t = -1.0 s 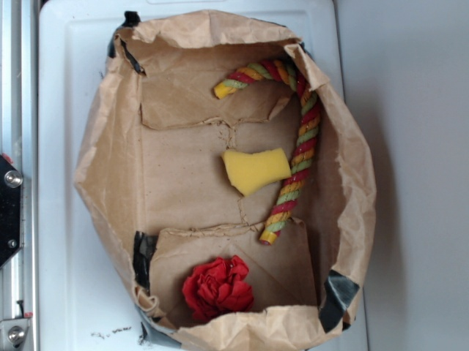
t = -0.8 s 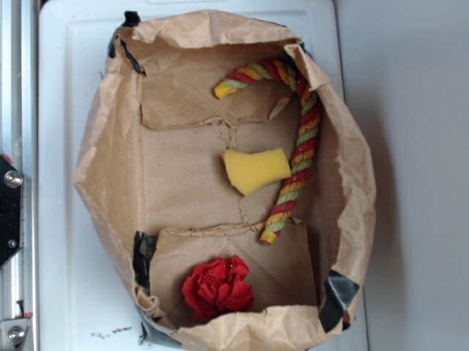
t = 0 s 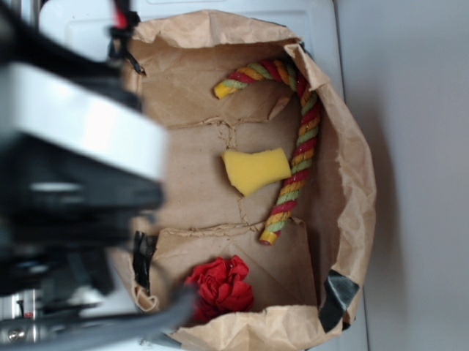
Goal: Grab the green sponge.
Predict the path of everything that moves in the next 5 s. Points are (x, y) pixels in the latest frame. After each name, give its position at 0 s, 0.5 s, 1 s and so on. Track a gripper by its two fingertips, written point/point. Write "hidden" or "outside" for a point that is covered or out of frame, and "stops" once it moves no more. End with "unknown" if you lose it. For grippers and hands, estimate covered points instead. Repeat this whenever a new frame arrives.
robot's right gripper: (130, 153)/(135, 263) (223, 147)/(232, 241) (259, 160)/(270, 242) (269, 140)/(282, 214) (268, 133)/(280, 202) (277, 131)/(291, 197) (285, 130)/(300, 194) (289, 132)/(303, 194) (292, 141)/(304, 203) (291, 151)/(301, 200) (290, 158)/(297, 195)

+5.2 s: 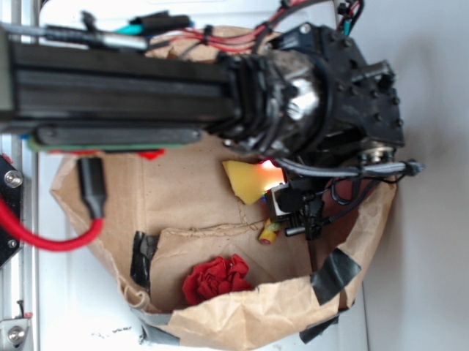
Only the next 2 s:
yellow sponge: (254, 180) (207, 177) (171, 173) (156, 167) (157, 162)
robot's right gripper: (286, 159)/(293, 194) (255, 151)/(262, 186) (233, 145)/(238, 181) (236, 148)/(240, 189) (243, 156)/(247, 202)

